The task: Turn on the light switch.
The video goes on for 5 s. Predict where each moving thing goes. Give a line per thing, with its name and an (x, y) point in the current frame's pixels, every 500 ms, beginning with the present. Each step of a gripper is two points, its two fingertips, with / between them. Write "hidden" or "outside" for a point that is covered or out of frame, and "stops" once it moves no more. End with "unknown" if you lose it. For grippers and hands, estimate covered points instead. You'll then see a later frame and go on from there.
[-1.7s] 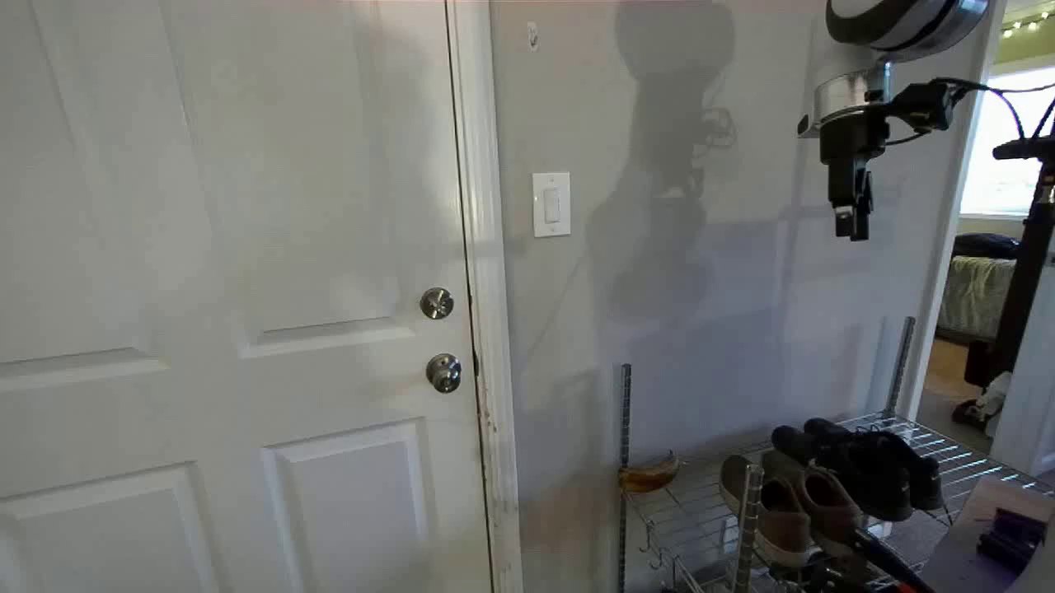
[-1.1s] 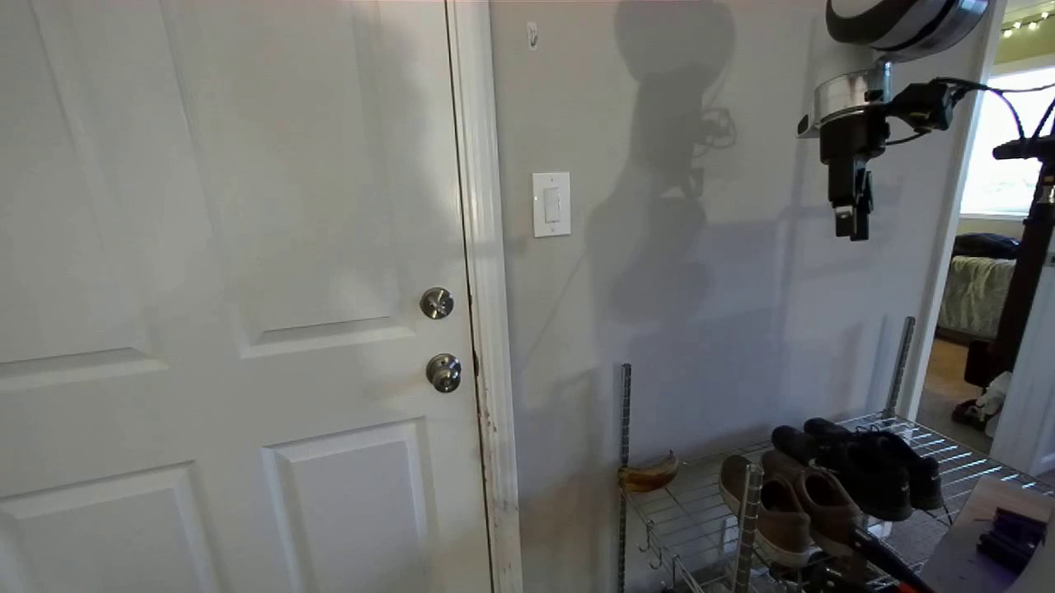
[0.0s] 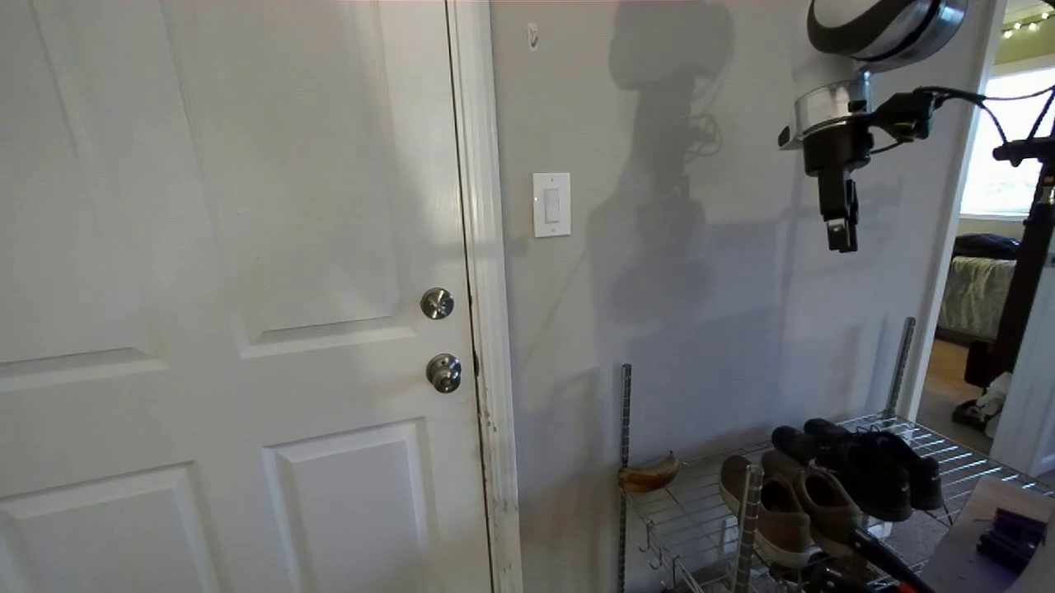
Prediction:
gripper: (850, 250)/(840, 249) (806, 286)/(802, 292) (731, 310)/(727, 324) (672, 307)/(668, 326) (628, 285)/(627, 310) (627, 283)/(625, 309) (611, 276)/(611, 303) (582, 268)/(582, 297) (550, 254)/(549, 285) (526, 229)/(511, 257) (524, 254)/(496, 277)

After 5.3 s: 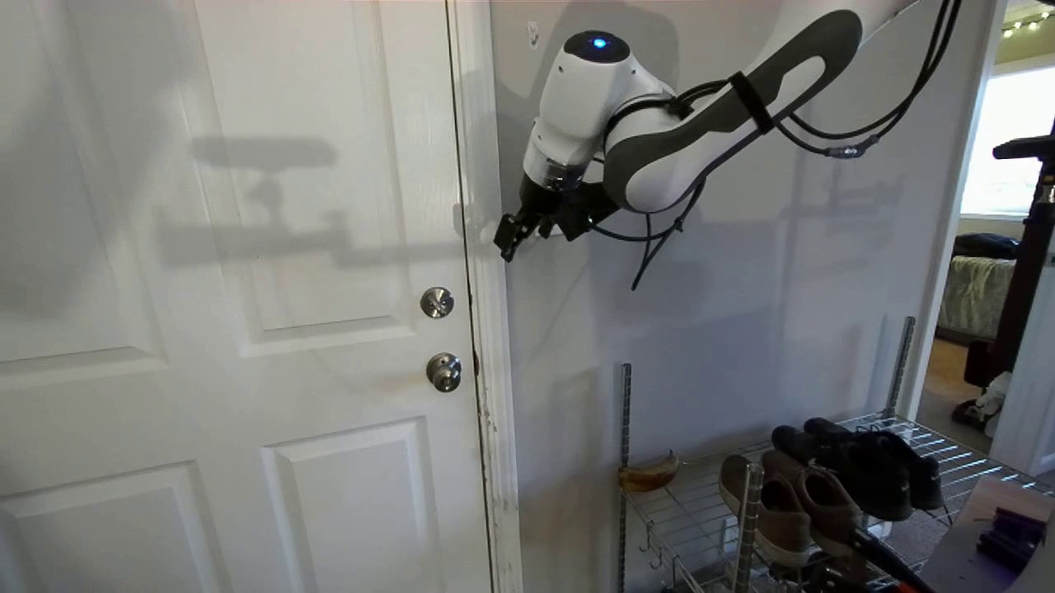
gripper: (542, 236)/(508, 257) (554, 224)/(517, 243) (553, 225)/(516, 244) (553, 225)/(516, 244) (542, 223)/(505, 244) (552, 217)/(514, 236) (555, 198)/(518, 219) (548, 196)/(517, 221) (546, 190)/(518, 216) (553, 193)/(524, 219) (557, 193)/(529, 218)

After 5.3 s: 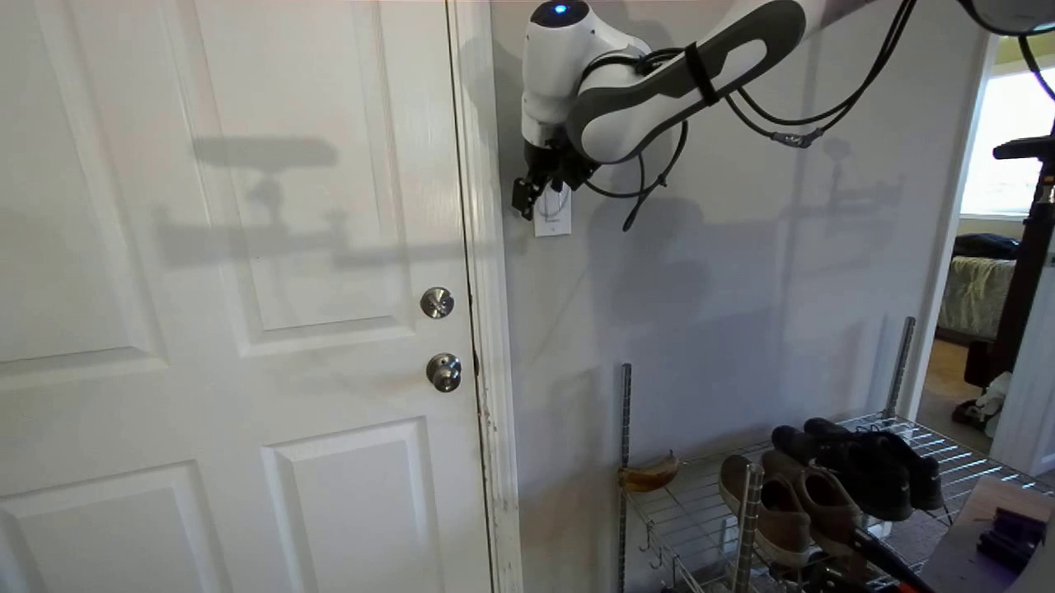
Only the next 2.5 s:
gripper: (556, 190)/(529, 216) (557, 191)/(530, 216) (555, 207)/(527, 228) (567, 225)/(534, 247) stops

